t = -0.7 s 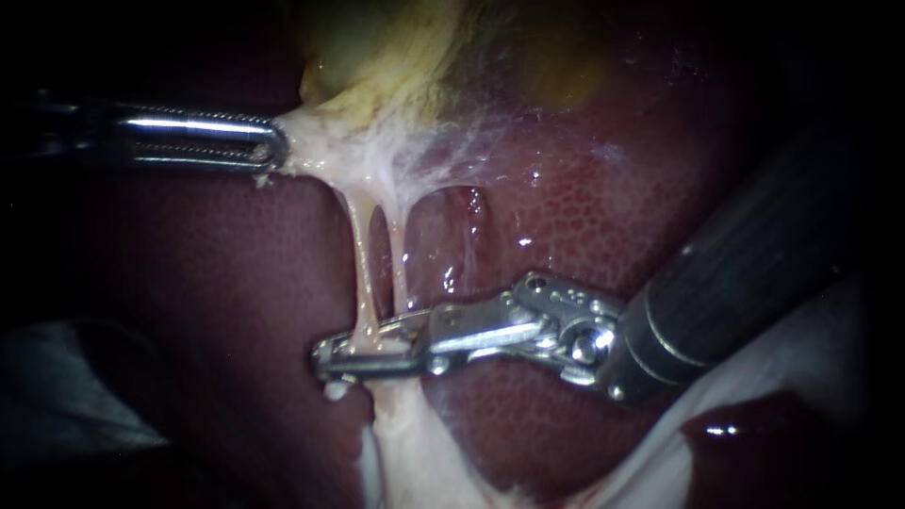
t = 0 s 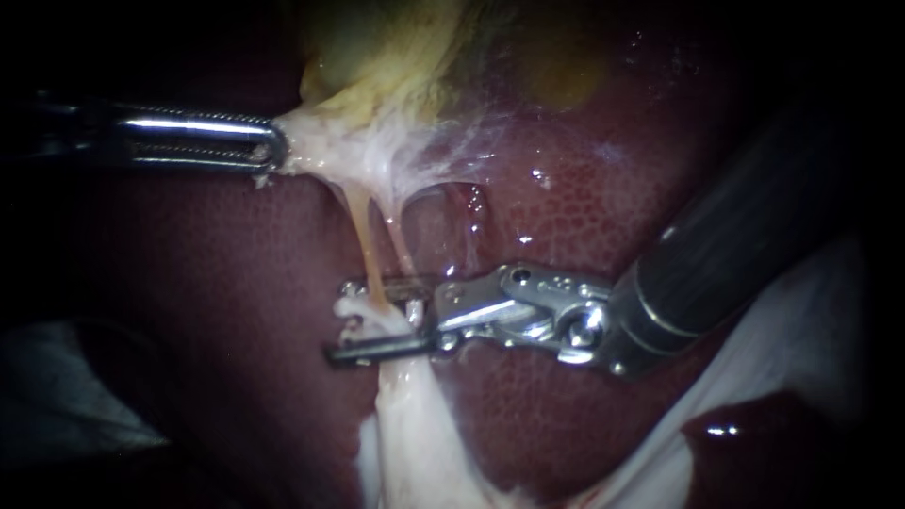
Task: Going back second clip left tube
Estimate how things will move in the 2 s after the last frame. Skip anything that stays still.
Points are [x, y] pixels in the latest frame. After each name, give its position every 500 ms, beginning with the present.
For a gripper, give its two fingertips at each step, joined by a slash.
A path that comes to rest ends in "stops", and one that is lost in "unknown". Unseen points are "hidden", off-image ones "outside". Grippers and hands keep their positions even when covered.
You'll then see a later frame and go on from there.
white surgical clip: [378, 314] [375, 321] [370, 327] [378, 334] [390, 345]
gallbladder with two tubes: [427, 99] [425, 99] [425, 99] [432, 103] [443, 109]
left gripper: [286, 143]/[281, 158] [283, 143]/[279, 158] [283, 143]/[278, 159] [299, 152]/[294, 167] [321, 164]/[315, 178]
right gripper: [342, 288]/[328, 355] [417, 276]/[409, 354] [503, 262]/[499, 348] [558, 249]/[557, 338] [566, 249]/[566, 336]

